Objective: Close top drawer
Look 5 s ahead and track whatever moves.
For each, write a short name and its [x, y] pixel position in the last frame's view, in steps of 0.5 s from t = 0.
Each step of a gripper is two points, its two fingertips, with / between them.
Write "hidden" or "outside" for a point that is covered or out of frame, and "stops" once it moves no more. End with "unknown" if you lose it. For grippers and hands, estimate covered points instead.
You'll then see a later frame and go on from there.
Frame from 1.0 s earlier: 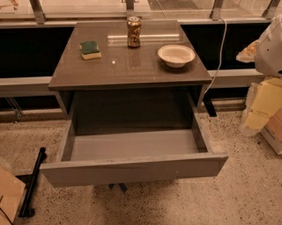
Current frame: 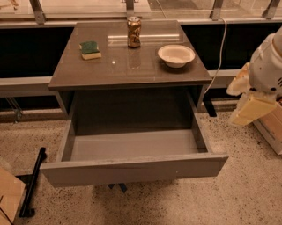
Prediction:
gray top drawer: [133, 133] [133, 133] [133, 133] [133, 133] [133, 133] [133, 131] [133, 129] [133, 127] [132, 121] [132, 115] [131, 106]
robot gripper with yellow fingers: [228, 91]/[232, 122] [227, 102]/[229, 109] [215, 121]/[216, 126] [199, 147]/[201, 152] [188, 170]/[189, 174] [185, 175]/[186, 180] [184, 178]/[185, 182] [181, 171]/[182, 175] [175, 161]/[177, 165] [172, 153]/[173, 157] [168, 148]/[170, 152]

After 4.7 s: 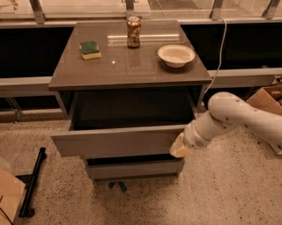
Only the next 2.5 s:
gray top drawer: [132, 113] [131, 103] [131, 99] [131, 99] [131, 98] [131, 97]
robot gripper with yellow fingers: [171, 150]/[172, 154] [167, 147]/[169, 151] [166, 140]/[167, 144] [165, 131]/[167, 134] [166, 121]/[167, 124] [165, 120]/[166, 123]

